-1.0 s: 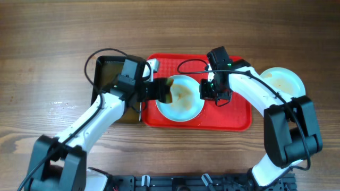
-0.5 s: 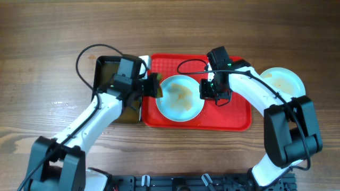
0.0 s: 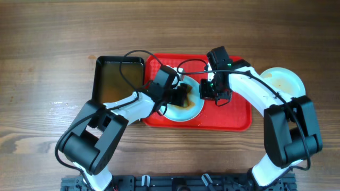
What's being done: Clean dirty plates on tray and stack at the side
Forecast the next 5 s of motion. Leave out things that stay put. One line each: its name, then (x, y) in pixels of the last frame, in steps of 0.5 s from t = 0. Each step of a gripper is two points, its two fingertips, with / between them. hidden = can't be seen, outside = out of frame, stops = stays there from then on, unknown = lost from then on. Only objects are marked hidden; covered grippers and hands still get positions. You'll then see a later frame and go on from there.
light blue plate: (180, 98) (180, 98) (180, 98) (180, 98) (180, 98) (180, 98) (181, 93) (184, 83) (190, 77) (192, 69) (240, 72)
green and yellow sponge: (184, 94) (164, 88) (127, 99) (127, 98) (127, 95) (127, 91) stops
robot's left gripper: (185, 94)/(185, 94) (164, 86)/(164, 86) (129, 96)/(133, 96) (127, 89)/(132, 89) (125, 100)/(137, 101) (127, 97)/(134, 97) (122, 103)/(134, 103) (122, 103)/(134, 102) (122, 100)/(135, 100) stops
robot's right gripper: (204, 97)/(205, 97) (204, 97)/(204, 97) (204, 97)/(204, 97) (204, 97)/(204, 97) (204, 97)/(204, 97) (204, 97)/(204, 97) (202, 98)/(202, 98) (220, 78)/(220, 78) (216, 75)/(217, 74) (211, 66)/(211, 66) (263, 76)/(264, 76)

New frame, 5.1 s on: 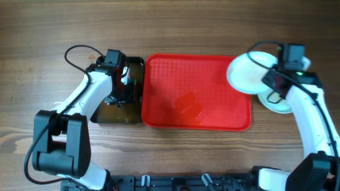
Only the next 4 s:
light blue plate: (252, 73) (280, 90) stops
robot's left gripper: (121, 100)/(136, 100) (121, 100)/(136, 100) (113, 91)/(138, 86) (103, 104)/(131, 102) (102, 105)/(131, 103) (102, 105)/(130, 104) (102, 105)/(130, 104) (93, 108)/(120, 104) (96, 101)/(122, 102)
robot's right gripper: (279, 82)/(279, 82) (286, 89)/(297, 101) (214, 88)/(239, 87) (232, 101)/(260, 99) (235, 101)/(265, 97) (248, 93)/(280, 90) (236, 100)/(265, 95) stops

